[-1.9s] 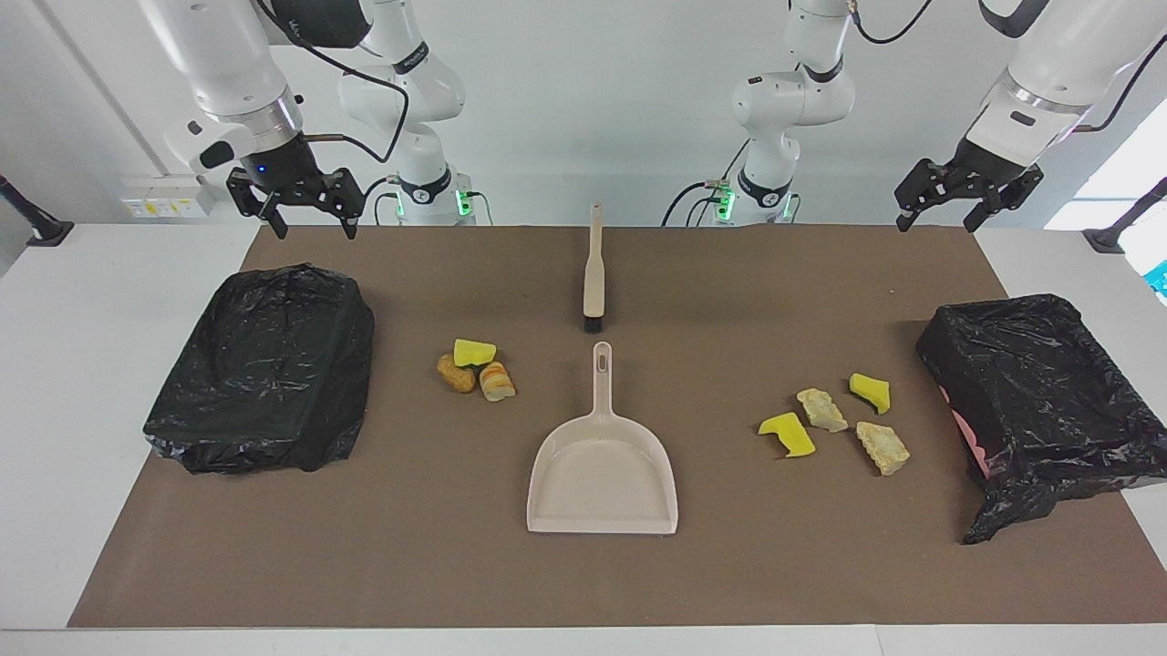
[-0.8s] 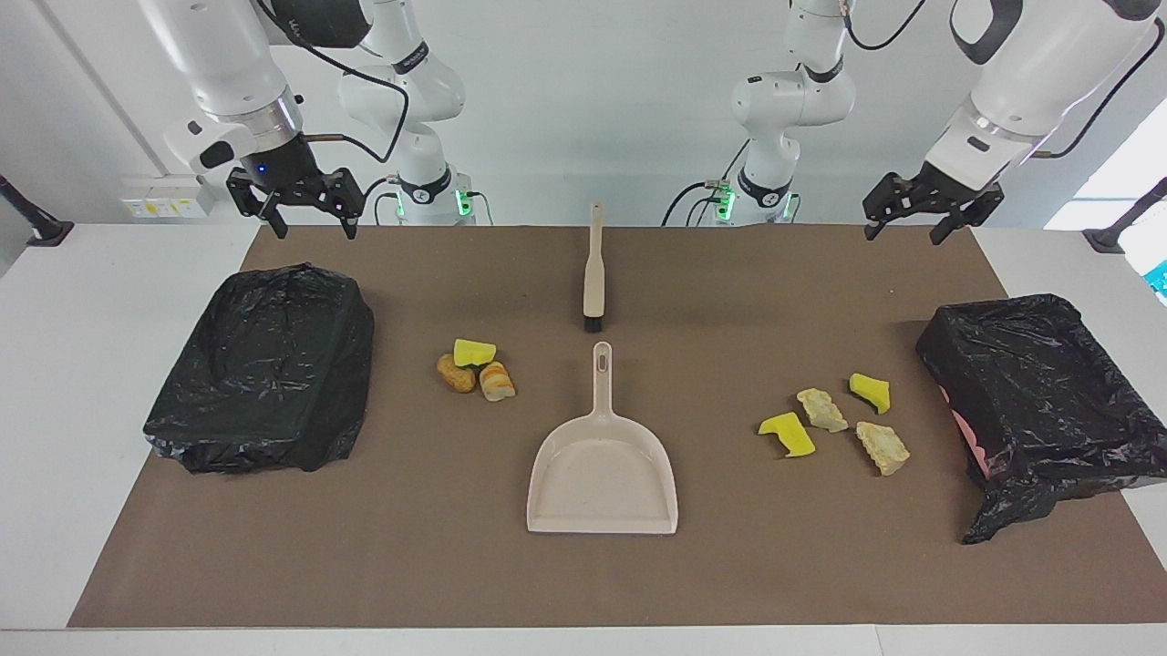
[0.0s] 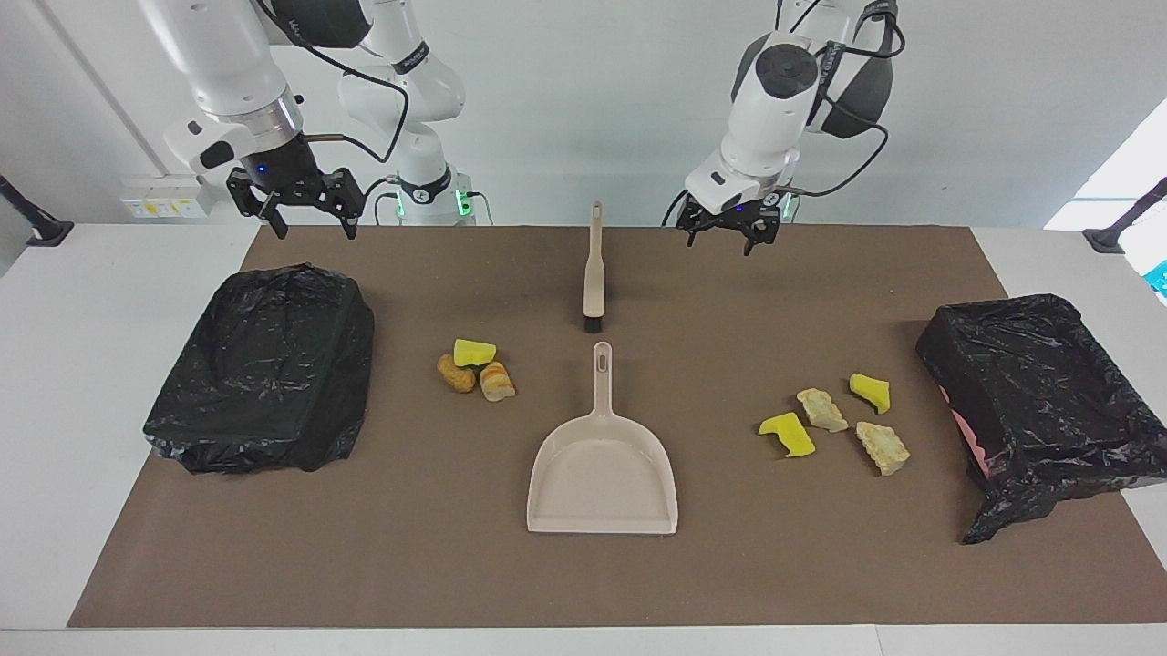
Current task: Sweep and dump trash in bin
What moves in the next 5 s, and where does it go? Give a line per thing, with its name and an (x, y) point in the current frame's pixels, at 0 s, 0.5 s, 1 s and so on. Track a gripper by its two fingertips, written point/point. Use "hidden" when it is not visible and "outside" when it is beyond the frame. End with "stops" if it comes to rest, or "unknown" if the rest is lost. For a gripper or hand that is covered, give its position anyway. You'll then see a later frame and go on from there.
beige dustpan: (602, 466) (602, 466) (602, 466) (602, 466) (602, 466) (602, 466) (602, 466) (602, 466) (602, 466) (602, 466) (627, 460)
beige hand brush: (594, 277) (594, 277) (594, 277) (594, 277) (594, 277) (609, 281) (667, 300) (737, 326) (827, 360) (922, 417) (892, 416)
croissant piece: (882, 446) (882, 446) (882, 446) (882, 446) (882, 446) (882, 446) (882, 446) (882, 446) (882, 446) (882, 446) (859, 438)
robot's left gripper: (693, 243)/(745, 252) (621, 238)/(666, 245) (577, 230)/(619, 236) (580, 236)/(613, 241) (584, 244)/(606, 247) (595, 246)/(607, 247) (655, 260)/(667, 259) (747, 296)/(760, 293) (845, 333)/(859, 330) (907, 376)/(922, 375) (859, 368)/(873, 370)
robot's right gripper: (286, 234)/(350, 235) (291, 234)/(355, 234) (324, 272)/(386, 269) (353, 293)/(414, 290) (411, 325)/(471, 322) (492, 370)/(549, 369) (555, 383)/(609, 384) (571, 380)/(624, 379) (569, 382)/(619, 381) (586, 383)/(603, 383) (589, 382)/(605, 376)

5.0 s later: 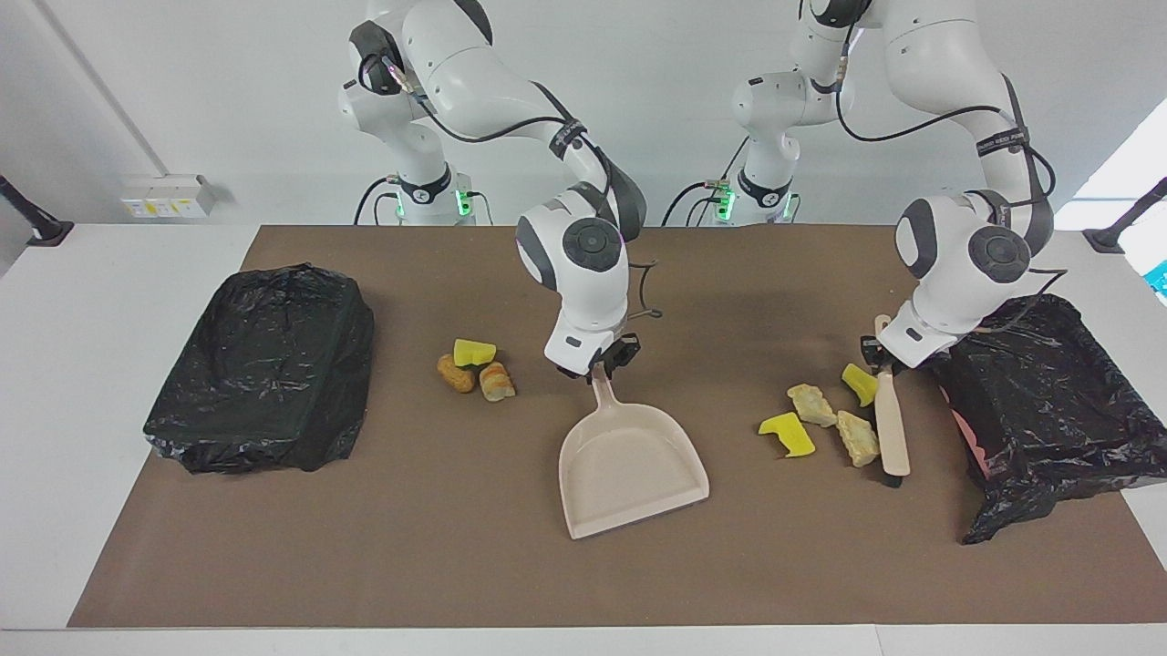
beige dustpan: (629, 459) (638, 445) (626, 388) (632, 357) stops
beige hand brush: (890, 415) (821, 405) (803, 401) (781, 393) (762, 382) (745, 370) (739, 348) (734, 319) (774, 321) (837, 333) (780, 339)
yellow sponge piece: (788, 434) (750, 417) (734, 410) (716, 397) (704, 387) (693, 379) (675, 371) (652, 361) stops
yellow sponge piece: (861, 383) (846, 379) (846, 379) (846, 379) (846, 379) (846, 379) (846, 379) (846, 379) (846, 379) (846, 379) (762, 379)
croissant piece: (811, 405) (768, 383) (764, 380) (752, 372) (734, 360) (716, 348) (698, 341) (677, 333) stops
croissant piece: (857, 437) (788, 421) (773, 417) (752, 408) (734, 396) (719, 383) (681, 374) (628, 363) (618, 362) stops
robot's left gripper: (853, 367)/(867, 369) (810, 359)/(824, 362) (791, 355)/(805, 358) (778, 348)/(791, 351) (761, 335)/(774, 338) (736, 314)/(748, 318) (679, 265)/(691, 269) (759, 277)/(771, 277) (839, 293)/(851, 288) (826, 303)/(838, 301) (747, 300)/(759, 301)
robot's right gripper: (587, 383)/(603, 376) (548, 353)/(560, 341) (539, 336)/(546, 322) (555, 330)/(562, 316) stops

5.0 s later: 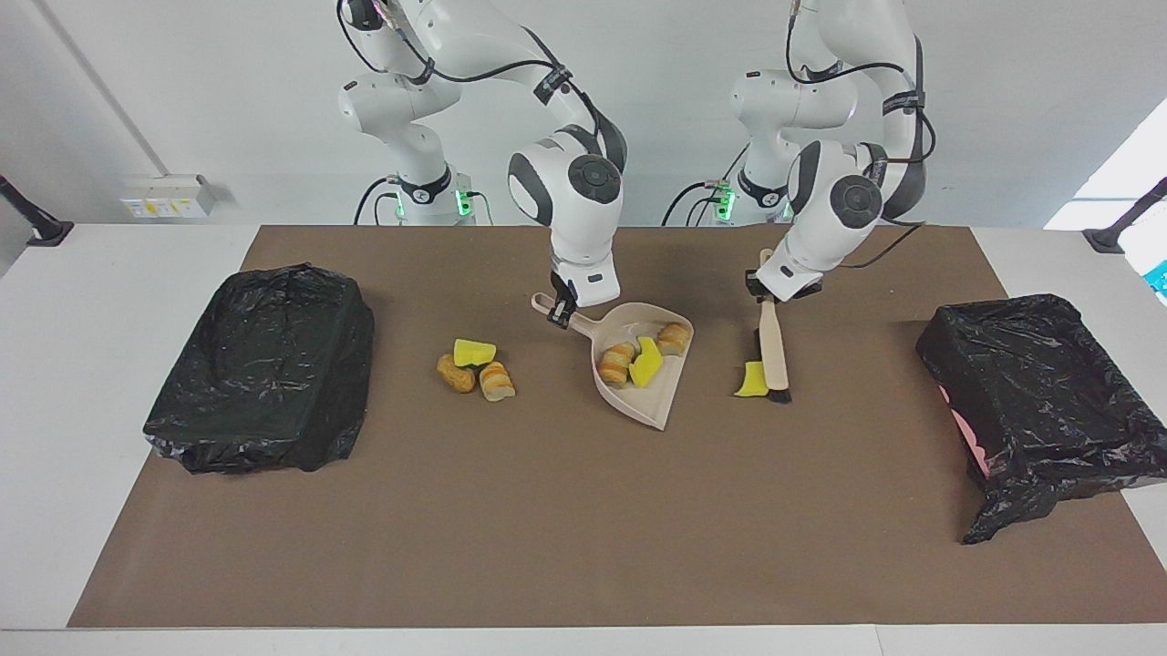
beige dustpan: (634, 357) (634, 357) (633, 357) (608, 371) (553, 393) (442, 404) (307, 364) (225, 333) (209, 329) (195, 324) (199, 305)
beige hand brush: (771, 339) (706, 333) (702, 344) (738, 353) (727, 344) (653, 307) (634, 292) stops
yellow sponge piece: (645, 363) (645, 363) (640, 373) (613, 386) (555, 407) (447, 415) (313, 372) (237, 341) (247, 347) (282, 348) (294, 347)
yellow sponge piece: (753, 379) (677, 368) (668, 381) (645, 401) (592, 426) (488, 429) (358, 373) (280, 340) (296, 341) (311, 328) (315, 323)
croissant piece: (673, 339) (671, 339) (635, 332) (613, 344) (565, 364) (465, 372) (335, 332) (252, 304) (251, 311) (264, 318) (276, 312)
croissant piece: (616, 364) (616, 364) (616, 368) (586, 382) (526, 403) (414, 414) (279, 376) (201, 345) (207, 348) (251, 366) (271, 370)
robot's left gripper: (741, 299)/(754, 301) (673, 283)/(685, 287) (719, 310)/(731, 312) (753, 321)/(765, 321) (714, 310)/(727, 310) (635, 269)/(647, 269) (615, 258)/(627, 258) (620, 263)/(645, 261) (703, 295)/(747, 288) (796, 290)/(852, 290) (822, 276)/(881, 277)
robot's right gripper: (562, 327)/(569, 314) (561, 327)/(568, 314) (561, 327)/(567, 315) (548, 329)/(556, 317) (482, 344)/(495, 332) (371, 357)/(386, 344) (221, 324)/(237, 310) (118, 288)/(133, 275) (99, 301)/(108, 284) (93, 298)/(98, 280) (103, 257)/(108, 238)

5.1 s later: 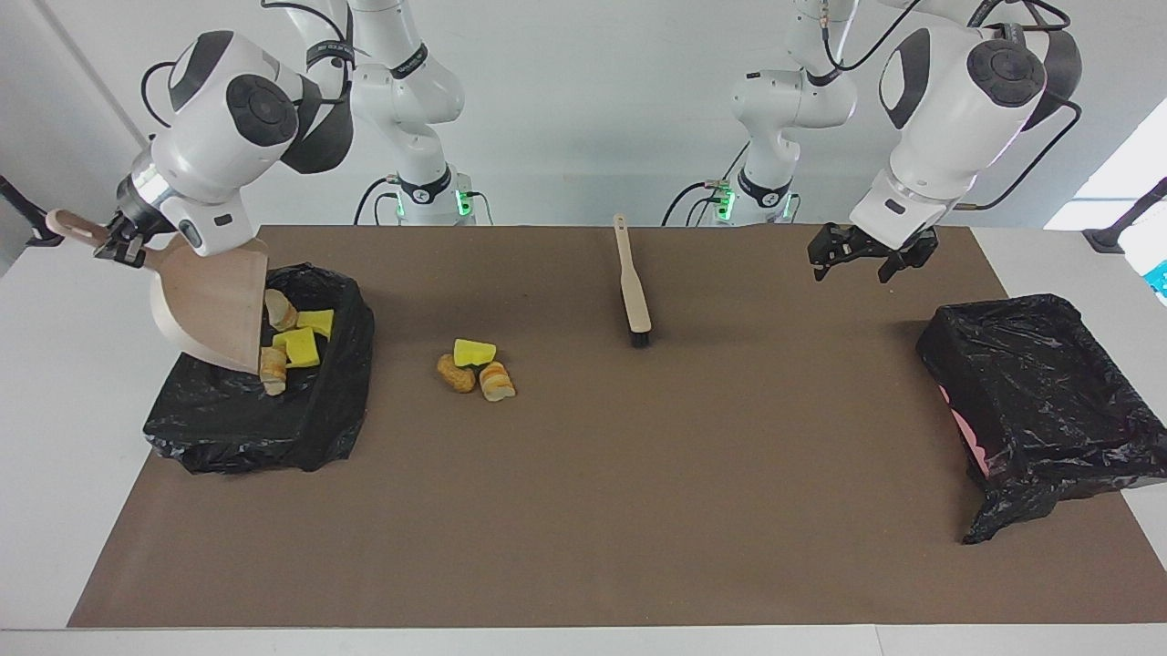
beige dustpan: (201, 301) (212, 264) (322, 272) (438, 316) (517, 364) (641, 444) (652, 453) (649, 463) stops
robot's left gripper: (823, 276)/(883, 278) (840, 280)/(899, 279) (844, 280)/(903, 279) (844, 280)/(903, 279) (844, 280)/(903, 279) (844, 280)/(903, 279) (844, 280)/(903, 279) (843, 283)/(902, 283) (830, 321)/(889, 321) (773, 370)/(829, 374) (668, 369)/(720, 371)
robot's right gripper: (105, 239)/(112, 220) (162, 186)/(176, 172) (302, 204)/(319, 196) (415, 239)/(434, 235) (528, 317)/(547, 317) (627, 357)/(645, 357) (634, 372)/(651, 372) (627, 380)/(645, 380) (604, 367)/(656, 367) (581, 294)/(633, 293) (587, 240)/(635, 236)

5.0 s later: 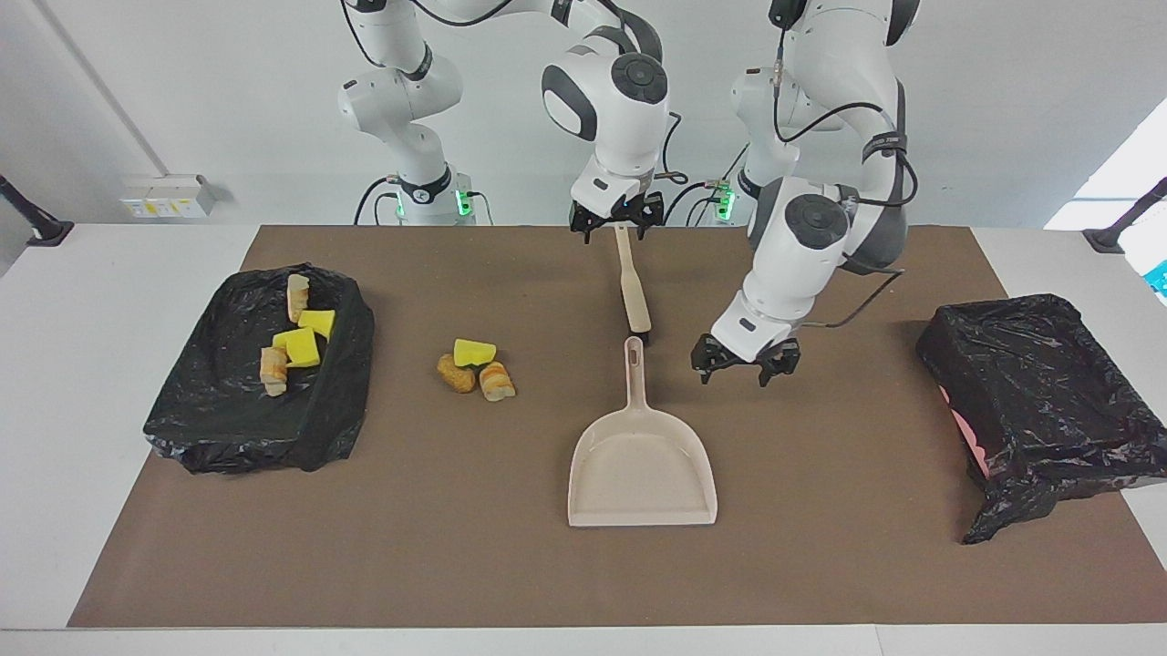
beige dustpan: (642, 463) (642, 463) (642, 463) (666, 480) (695, 484) (701, 454) (696, 433) (644, 378) (626, 364) stops
beige hand brush: (633, 292) (633, 292) (633, 292) (631, 292) (617, 293) (573, 297) (538, 304) (442, 346) (459, 369) (522, 365) (586, 350)
yellow sponge piece: (474, 352) (474, 352) (474, 352) (474, 352) (474, 352) (474, 352) (474, 352) (474, 352) (496, 344) (542, 331) (557, 305)
golden-brown nugget: (456, 372) (456, 372) (456, 372) (456, 372) (456, 372) (456, 372) (456, 372) (456, 372) (482, 369) (541, 361) (613, 347)
croissant piece: (496, 381) (496, 381) (496, 381) (496, 381) (496, 381) (496, 381) (496, 381) (496, 381) (515, 382) (556, 391) (616, 386)
robot's left gripper: (661, 367)/(713, 368) (615, 356)/(665, 356) (612, 369)/(651, 370) (636, 383)/(653, 383) (727, 395)/(744, 402) (780, 387)/(791, 402) (741, 355)/(745, 370) (706, 333)/(711, 347) stops
robot's right gripper: (586, 239)/(633, 235) (589, 237)/(631, 231) (597, 240)/(637, 234) (611, 242)/(623, 240) (606, 243)/(618, 242) (549, 243)/(562, 244) (460, 277)/(474, 278) (412, 296)/(426, 296) (440, 312)/(454, 312) (506, 308)/(519, 306) (570, 291)/(583, 289)

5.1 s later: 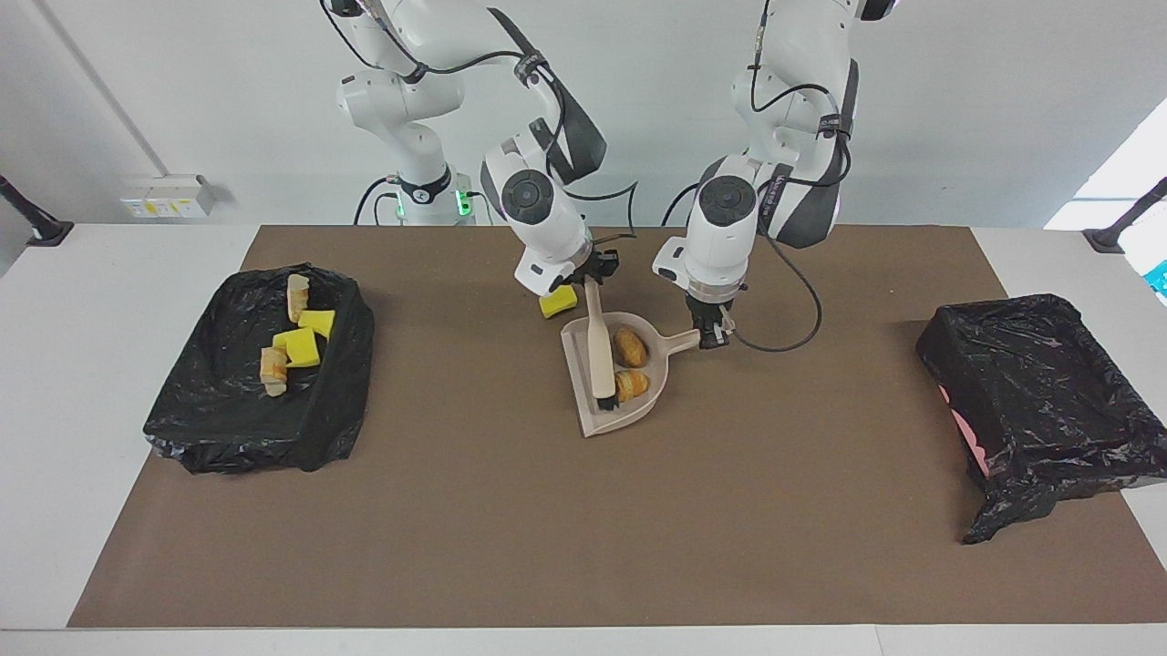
beige dustpan: (624, 368) (638, 374) (673, 375) (691, 364) (676, 352) (661, 343) (657, 343) (659, 351) (685, 364) (733, 375) (817, 355)
beige hand brush: (600, 346) (578, 325) (529, 298) (526, 275) (548, 285) (570, 297) (599, 303) (615, 303) (597, 289) (594, 276) (609, 266)
yellow sponge piece: (558, 299) (558, 299) (558, 299) (558, 299) (575, 300) (596, 302) (625, 311) (638, 323) (661, 332) (709, 341) (786, 319)
golden-brown nugget: (629, 344) (651, 353) (685, 356) (705, 348) (691, 336) (676, 326) (672, 326) (672, 334) (698, 346) (747, 357) (828, 339)
croissant piece: (629, 384) (654, 392) (686, 396) (701, 386) (686, 374) (672, 363) (668, 363) (671, 371) (698, 385) (747, 397) (830, 379)
robot's left gripper: (699, 333)/(704, 347) (719, 348)/(724, 363) (763, 361)/(768, 376) (778, 351)/(781, 366) (752, 333)/(754, 347) (740, 321)/(742, 335) (739, 321)/(742, 334) (733, 330)/(737, 343) (771, 348)/(775, 362) (825, 363)/(830, 379) (927, 341)/(933, 357)
robot's right gripper: (585, 285)/(598, 282) (569, 259)/(582, 258) (535, 233)/(549, 234) (539, 213)/(551, 216) (555, 224)/(567, 226) (583, 239)/(595, 240) (614, 243)/(626, 244) (635, 239)/(647, 239) (589, 225)/(602, 224) (583, 219)/(596, 218) (602, 212)/(614, 212)

